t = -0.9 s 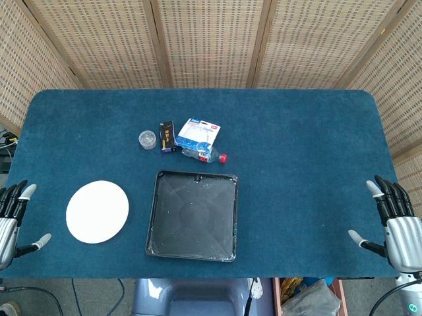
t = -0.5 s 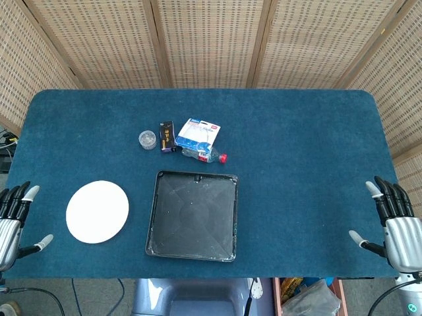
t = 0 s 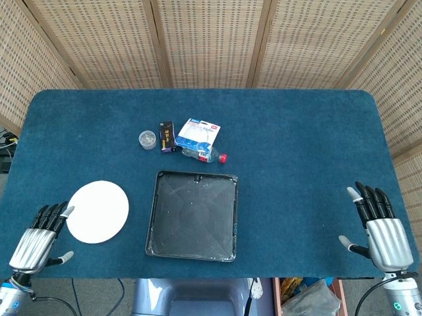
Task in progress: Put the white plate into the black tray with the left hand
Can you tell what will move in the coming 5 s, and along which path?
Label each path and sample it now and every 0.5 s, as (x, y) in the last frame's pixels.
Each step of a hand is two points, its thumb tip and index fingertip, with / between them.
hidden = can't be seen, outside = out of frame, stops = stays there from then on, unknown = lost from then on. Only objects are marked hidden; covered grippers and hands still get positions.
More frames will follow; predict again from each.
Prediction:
white round plate: (98, 212) (98, 212) (98, 212) (98, 212) (98, 208) (100, 201) (100, 197) (98, 174) (156, 184) (189, 209) (198, 213)
left robot hand: (73, 253)/(73, 207) (90, 253)/(92, 210) (93, 250)/(96, 209) (92, 245)/(96, 210) (89, 239)/(94, 210) (91, 230)/(95, 213) (91, 222)/(92, 215) (88, 199)/(87, 193) (134, 211)/(137, 203) (168, 227)/(172, 223) (178, 230)/(182, 224)

